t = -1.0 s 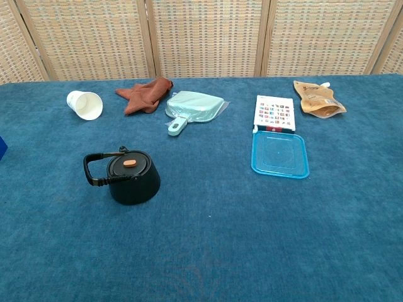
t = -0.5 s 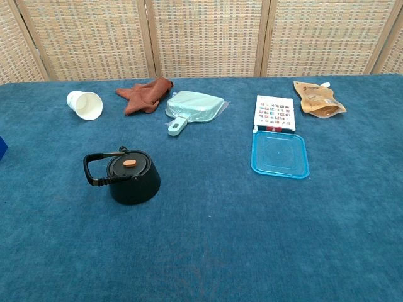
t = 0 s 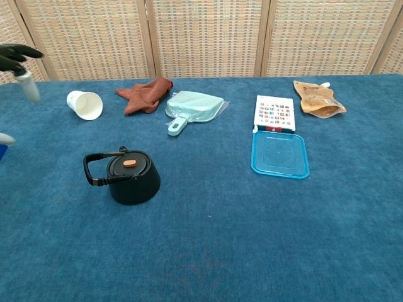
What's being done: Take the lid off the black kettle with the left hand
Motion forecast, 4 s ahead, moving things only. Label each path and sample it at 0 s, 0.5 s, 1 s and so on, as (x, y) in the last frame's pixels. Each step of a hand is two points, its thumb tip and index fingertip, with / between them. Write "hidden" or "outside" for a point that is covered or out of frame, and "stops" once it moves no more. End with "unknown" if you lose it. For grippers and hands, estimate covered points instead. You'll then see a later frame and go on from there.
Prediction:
black kettle lid with orange knob: (130, 165) (130, 165) (130, 165) (130, 165) (130, 165) (129, 166) (113, 145) (80, 140) (64, 160)
left robot hand: (14, 141)/(36, 101) (82, 148)/(94, 128) (109, 161)/(119, 146) (122, 169)/(130, 155) (125, 169)/(132, 159) (124, 168)/(129, 160) (109, 146)/(112, 138) (75, 141)/(78, 132) (59, 161)/(63, 153)

